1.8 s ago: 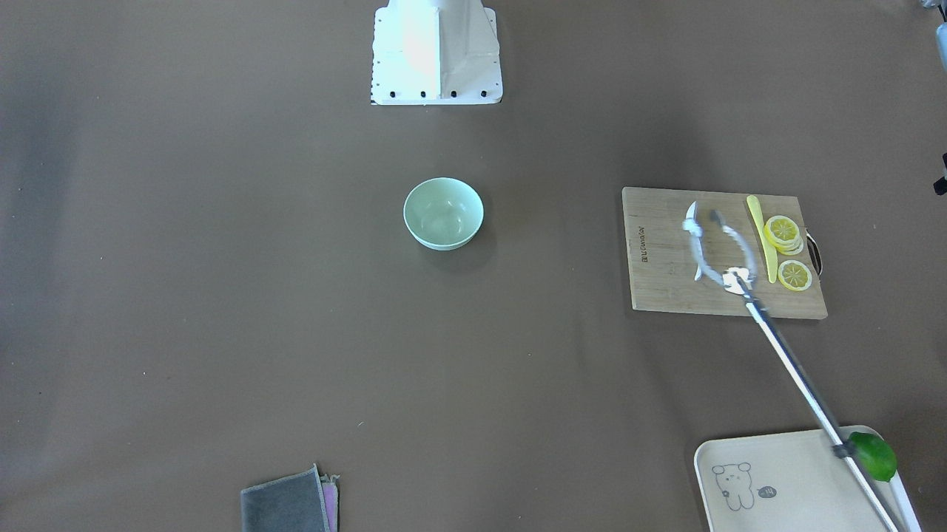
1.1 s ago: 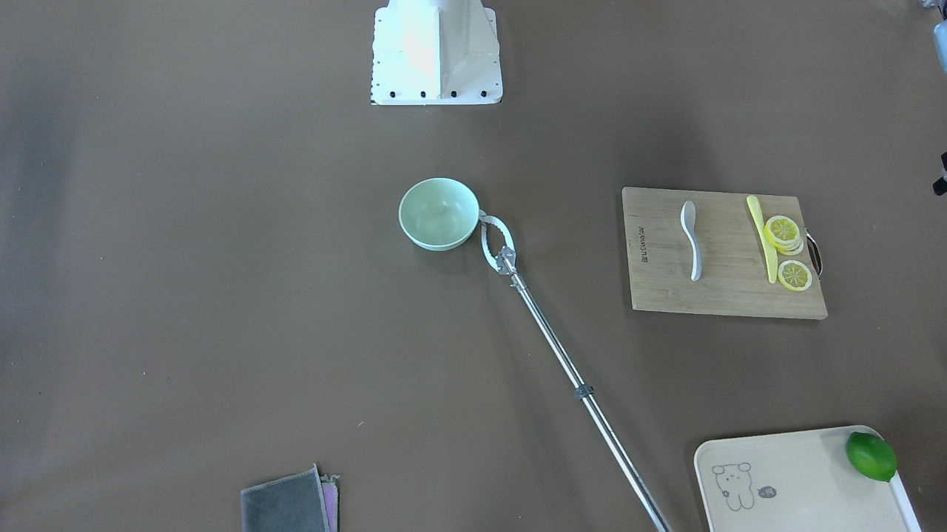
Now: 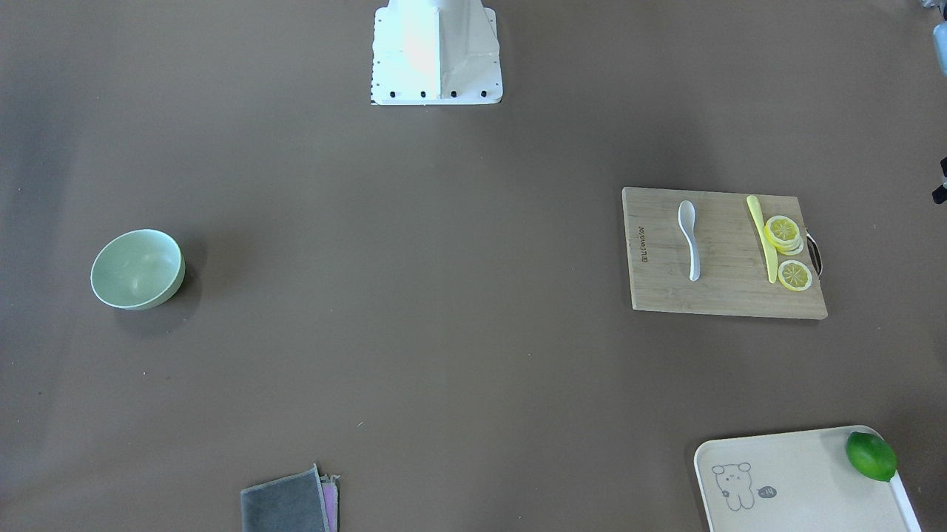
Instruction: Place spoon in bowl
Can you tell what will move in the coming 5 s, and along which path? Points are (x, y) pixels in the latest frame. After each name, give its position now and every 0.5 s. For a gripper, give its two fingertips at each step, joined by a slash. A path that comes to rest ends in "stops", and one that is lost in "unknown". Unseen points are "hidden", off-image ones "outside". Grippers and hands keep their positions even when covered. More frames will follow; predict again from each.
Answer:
pale green bowl: (138, 269) (138, 269) (138, 269) (138, 269) (138, 269) (138, 269) (139, 269) (177, 270) (220, 268) (300, 244) (368, 226)
white spoon: (690, 236) (688, 236) (687, 235) (685, 235) (686, 235) (687, 235) (688, 235) (688, 235) (688, 235) (685, 235) (665, 230)
robot's left gripper: outside/(938, 200) outside/(932, 202) outside/(930, 204) outside/(913, 203) (884, 230)/(829, 220) (811, 244)/(758, 237) (790, 244)/(738, 236) (772, 243)/(721, 237) (727, 249)/(683, 246) (704, 251)/(674, 249) (683, 260)/(674, 259)
robot's right gripper: outside outside outside outside outside (81, 263)/(29, 267) (112, 265)/(69, 268) (112, 268)/(109, 268) (192, 272)/(190, 272) (283, 248)/(281, 248) (343, 228)/(341, 228)

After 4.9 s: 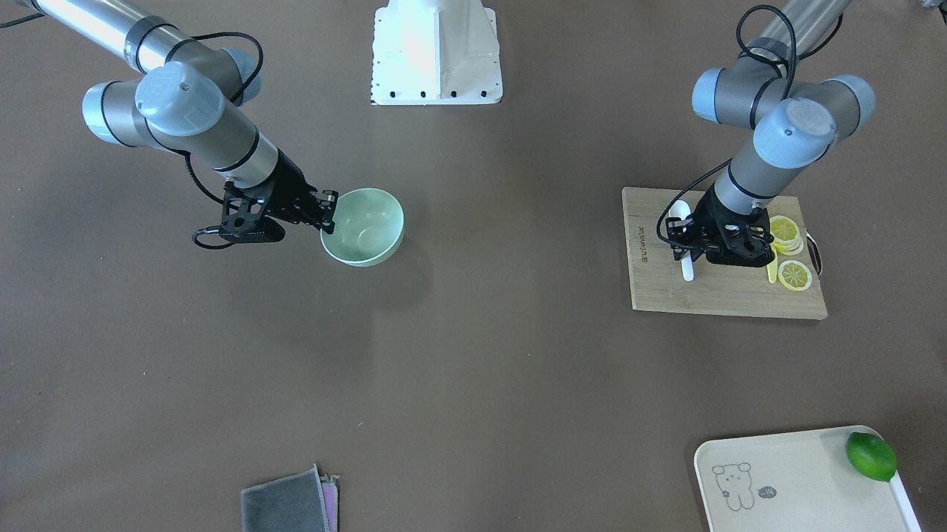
pale green bowl: (363, 226) (385, 224) (408, 221) (431, 219) stops
white spoon: (684, 235) (597, 214) (511, 193) (426, 173) (429, 199) stops
robot's left gripper: (693, 259)/(674, 258) (626, 258)/(623, 257) (500, 211)/(497, 210) (430, 192)/(426, 191) (443, 212)/(411, 203) (571, 251)/(521, 237) (777, 261)/(724, 244) (936, 231)/(875, 213) outside/(903, 193) outside/(905, 197) outside/(906, 201)
robot's right gripper: (331, 232)/(329, 232) (385, 217)/(384, 217) (402, 216)/(380, 217) (318, 217)/(268, 220) (244, 221)/(194, 225) (176, 232)/(124, 236) (68, 240)/(9, 247) outside outside outside outside

